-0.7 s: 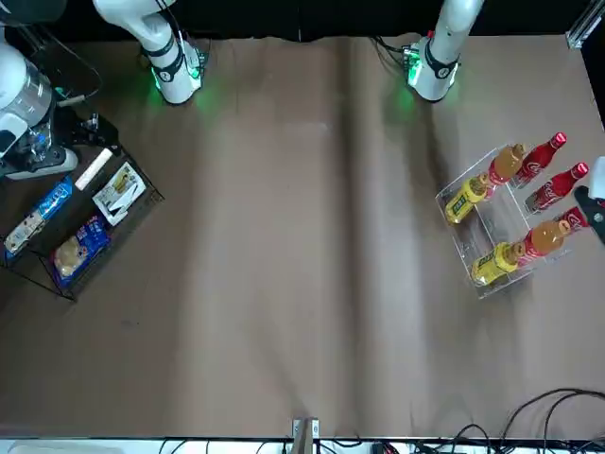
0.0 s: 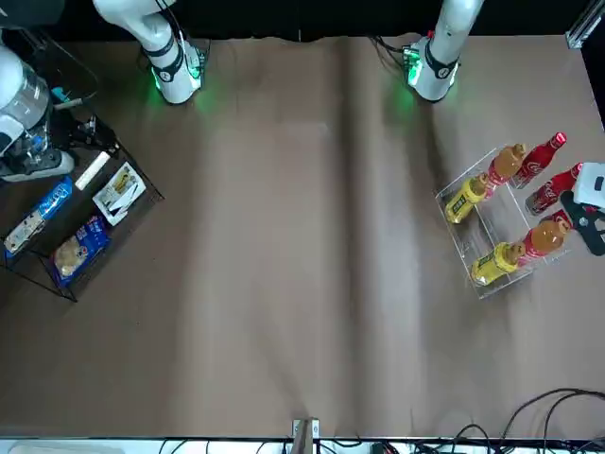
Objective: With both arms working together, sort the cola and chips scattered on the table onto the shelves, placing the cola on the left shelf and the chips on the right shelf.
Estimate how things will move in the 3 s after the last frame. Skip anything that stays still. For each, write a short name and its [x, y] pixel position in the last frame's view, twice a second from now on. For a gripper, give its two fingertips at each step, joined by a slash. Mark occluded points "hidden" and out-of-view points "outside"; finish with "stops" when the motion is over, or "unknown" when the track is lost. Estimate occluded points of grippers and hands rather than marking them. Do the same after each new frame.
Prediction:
right gripper: [579, 193]/[596, 204] [575, 193]/[593, 206] [532, 193]/[548, 210] [498, 203]/[516, 218] [463, 214]/[484, 225] [485, 157]/[506, 150] [482, 159]/[503, 151]

